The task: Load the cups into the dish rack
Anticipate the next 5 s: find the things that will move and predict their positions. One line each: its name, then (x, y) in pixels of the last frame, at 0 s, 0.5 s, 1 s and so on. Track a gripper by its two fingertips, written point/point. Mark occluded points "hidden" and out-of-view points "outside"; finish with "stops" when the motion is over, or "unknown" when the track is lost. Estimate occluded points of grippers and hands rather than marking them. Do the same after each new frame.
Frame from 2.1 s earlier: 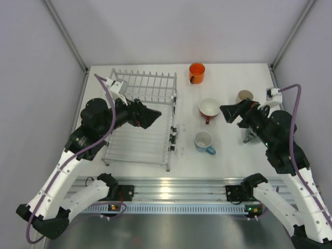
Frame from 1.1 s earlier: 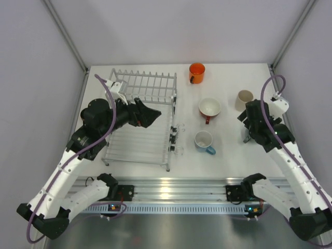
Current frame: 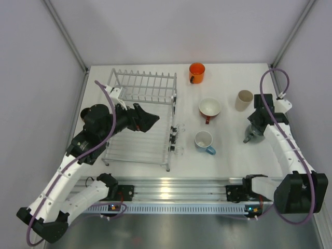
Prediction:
grey-green mug: (254, 134) (254, 135) (255, 137) (253, 131) (239, 117) (218, 107) (195, 102) (182, 99) (178, 101) (178, 103) (177, 107)
robot's left gripper: (144, 113)/(158, 116) (144, 114)/(158, 118) (144, 114)/(158, 118) (144, 115)/(158, 118) (153, 117)/(164, 121) (165, 119)/(169, 124) (176, 117)/(179, 122) (179, 118)/(182, 123) (180, 119)/(180, 121) (180, 120)/(180, 121) (180, 125)/(181, 126)
robot's right gripper: (256, 121)/(262, 127) (250, 123)/(256, 129) (251, 127)/(253, 129) (251, 120)/(253, 122) (234, 108)/(235, 108) (230, 97)/(231, 98) (194, 101)/(194, 101) (181, 99)/(181, 98) (180, 99)/(180, 99) (178, 101)/(178, 100) (182, 108)/(182, 106)

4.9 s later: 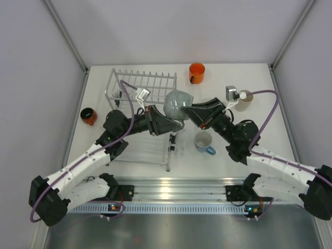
grey-green mug: (178, 106) (174, 117) (147, 119) (133, 118) (128, 114) (130, 112) (131, 111) stops
robot's left gripper: (181, 124)/(181, 125) (174, 132)/(175, 132) (143, 134)/(147, 133) (133, 133)/(137, 133) (130, 127)/(133, 126) (131, 125)/(135, 124) (132, 122)/(135, 122) (129, 120)/(137, 118) (127, 116)/(137, 113) (128, 122)/(129, 122) (126, 121)/(126, 121)
robot's right gripper: (181, 107)/(181, 105) (192, 116)/(194, 110) (201, 117)/(206, 112) (210, 118)/(217, 113) (215, 118)/(223, 114) (214, 118)/(222, 114) (217, 119)/(225, 114) (218, 119)/(226, 115) (218, 118)/(227, 114) stops

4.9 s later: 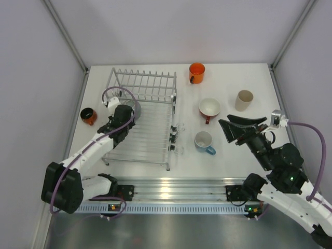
robot's left gripper: (127, 122)/(127, 122) (124, 115)/(124, 115) (128, 119)/(128, 119) (133, 126)/(133, 126) (132, 127)/(132, 127) (131, 124)/(131, 124) (131, 119)/(131, 119) (128, 118)/(128, 118) (127, 116)/(127, 116) (127, 120)/(127, 120) (133, 128)/(133, 128)

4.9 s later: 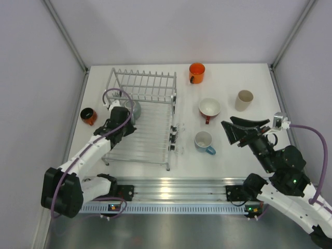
red floral mug: (210, 109) (210, 109) (210, 109) (210, 109) (210, 109) (210, 109) (210, 109) (209, 110) (209, 109) (215, 92) (204, 90)
robot's left gripper: (132, 127)/(132, 127) (134, 125)/(134, 125) (131, 124)/(131, 124) (130, 123)/(132, 122) (136, 126)/(150, 122) (139, 125)/(151, 123) (138, 125)/(150, 123) (138, 125)/(150, 123) (139, 125)/(150, 124) (146, 123)/(155, 124) (154, 113)/(156, 117)
robot's right gripper: (223, 120)/(231, 116) (224, 120)/(232, 116) (225, 121)/(233, 117) (217, 120)/(228, 119) (216, 112)/(226, 111) (220, 106)/(230, 108) (216, 110)/(225, 112) (214, 113)/(219, 114) (217, 112)/(218, 112) (224, 92)/(225, 93) (212, 87)/(212, 87)

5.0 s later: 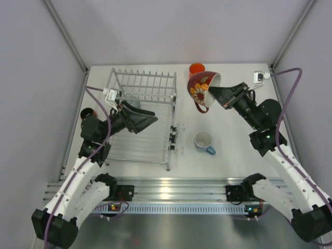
red floral mug: (203, 90) (175, 97) (162, 98) (157, 98) (156, 98) (155, 105) (140, 116) (139, 123) (144, 124) (151, 124) (155, 120)
robot's left gripper: (154, 113)/(157, 117) (162, 112)/(163, 121) (164, 110)/(164, 119) (164, 113)/(164, 116) (165, 113)/(165, 115) (159, 120)/(160, 121) (138, 131)/(142, 131) (136, 136)/(139, 136) (142, 136)/(145, 135) (148, 138)/(151, 138) (151, 132)/(155, 132)
robot's right gripper: (209, 87)/(209, 87) (177, 94)/(177, 94) (165, 93)/(165, 93) (157, 94)/(157, 94) (159, 95)/(158, 95) (174, 106)/(174, 103) (204, 105)/(208, 100) (214, 105)/(220, 102) (214, 105)/(221, 102) (220, 106)/(227, 103) (226, 106)/(233, 103)

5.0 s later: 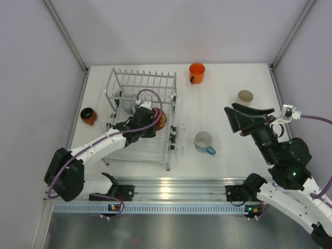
red floral mug: (156, 119) (156, 118) (157, 116) (158, 114) (158, 114) (158, 114) (158, 114) (157, 113) (157, 111) (158, 109) (158, 107)
robot's left gripper: (151, 132)/(155, 132) (152, 130)/(155, 130) (152, 126)/(156, 126) (152, 123)/(157, 123) (152, 119)/(158, 119) (151, 119)/(156, 119) (151, 121)/(156, 121) (153, 122)/(157, 122) (154, 119)/(157, 119) (154, 116)/(157, 116) (154, 113)/(158, 113)
robot's right gripper: (226, 106)/(233, 103) (226, 106)/(233, 102) (227, 105)/(234, 102) (227, 105)/(235, 102) (226, 105)/(234, 102) (188, 106)/(196, 105) (178, 120)/(185, 119) (172, 130)/(179, 130) (177, 130)/(178, 130) stops

